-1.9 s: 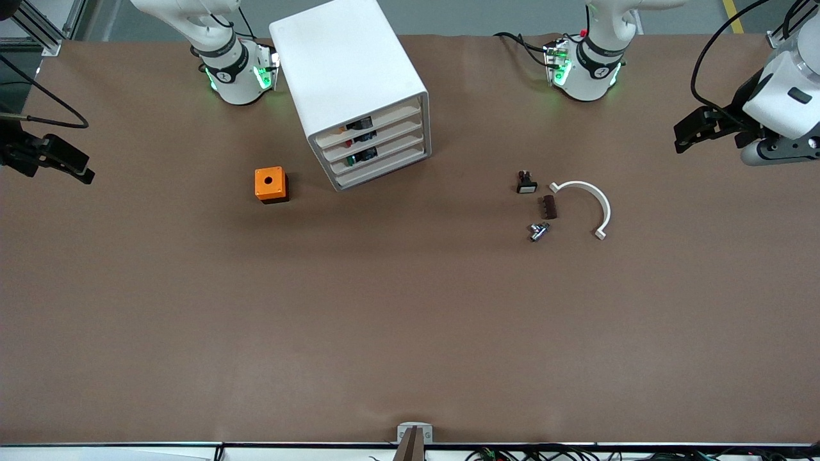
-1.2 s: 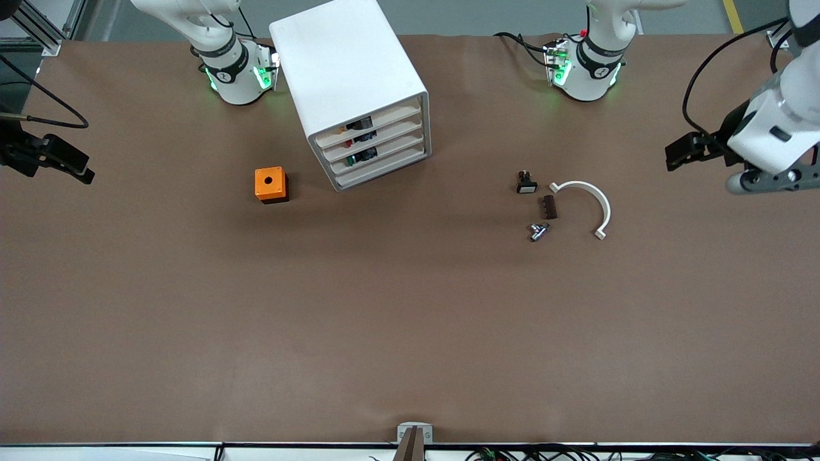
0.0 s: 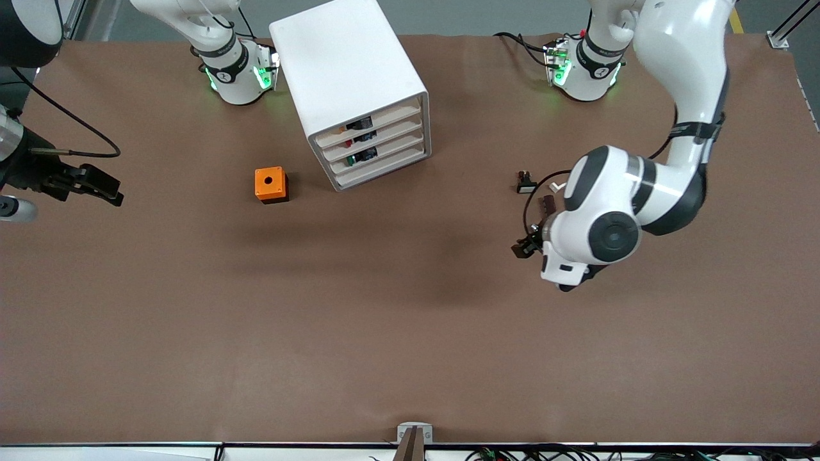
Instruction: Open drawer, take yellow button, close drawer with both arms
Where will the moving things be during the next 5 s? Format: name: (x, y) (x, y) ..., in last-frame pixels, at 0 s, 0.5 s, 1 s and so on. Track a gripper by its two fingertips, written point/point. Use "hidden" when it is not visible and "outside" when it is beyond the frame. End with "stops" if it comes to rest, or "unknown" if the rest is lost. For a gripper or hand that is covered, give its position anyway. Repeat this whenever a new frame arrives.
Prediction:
white drawer: (350, 78) (350, 78) (350, 78) (350, 78) (350, 78) (350, 78) (367, 120) (379, 138) stops
yellow button with black body: (357, 124) (357, 124) (357, 124) (357, 124) (357, 124) (357, 124) (373, 154) (387, 175) (383, 179) (379, 182) (377, 182)
robot's left gripper: (519, 243)/(551, 221) (461, 220)/(480, 188) (430, 189)/(434, 154) (416, 162)/(410, 131) (400, 138)/(395, 113) (392, 118)/(390, 113) (411, 149)/(410, 144) (424, 172)/(424, 168) (443, 200)/(440, 176) (483, 232)/(479, 199) (526, 247)/(525, 211)
robot's right gripper: (69, 197)/(119, 201) (105, 200)/(151, 212) (177, 182)/(208, 210) (219, 166)/(237, 204) (248, 158)/(262, 199) (274, 155)/(287, 195) (306, 147)/(323, 186) (332, 147)/(350, 183) (363, 155)/(381, 188) (377, 155)/(395, 186) (382, 166)/(392, 183)

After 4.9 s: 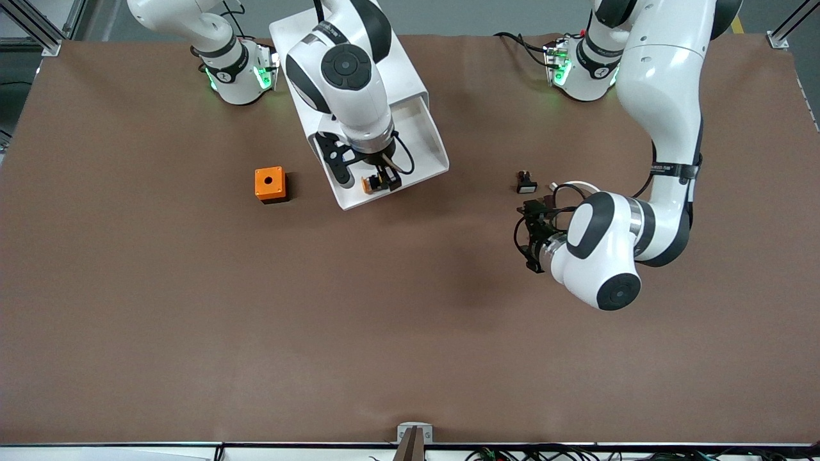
white drawer: (375, 142) (375, 142) (375, 142) (375, 142) (375, 142) (368, 126) (357, 98) (350, 80) stops
yellow button with black body: (379, 182) (357, 187) (263, 215) (159, 256) (147, 288) (164, 297) stops
robot's left gripper: (522, 245)/(520, 210) (540, 255)/(551, 217) (500, 260)/(520, 227) (466, 252)/(496, 228) (416, 222)/(448, 203) (389, 187)/(421, 170) (372, 155)/(405, 141) (369, 142)/(401, 128) (376, 148)/(407, 132) (446, 217)/(477, 193) (515, 250)/(550, 227)
robot's right gripper: (380, 163)/(392, 185) (369, 173)/(375, 185) (279, 195)/(289, 206) (156, 238)/(169, 243) (139, 279)/(151, 280) (160, 287)/(171, 288) (154, 289)/(175, 291) (101, 281)/(141, 281) (61, 245)/(111, 242) (39, 204)/(93, 202) (48, 188)/(97, 196)

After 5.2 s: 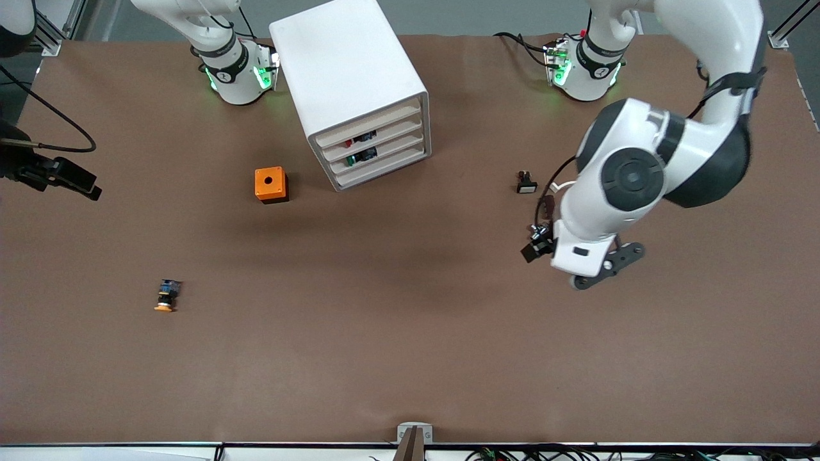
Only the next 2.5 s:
robot's left gripper: (534, 254)/(571, 232) (618, 244)/(663, 227) (660, 226)/(711, 217) (678, 197)/(731, 191) (677, 149)/(730, 144) (676, 143)/(729, 139)

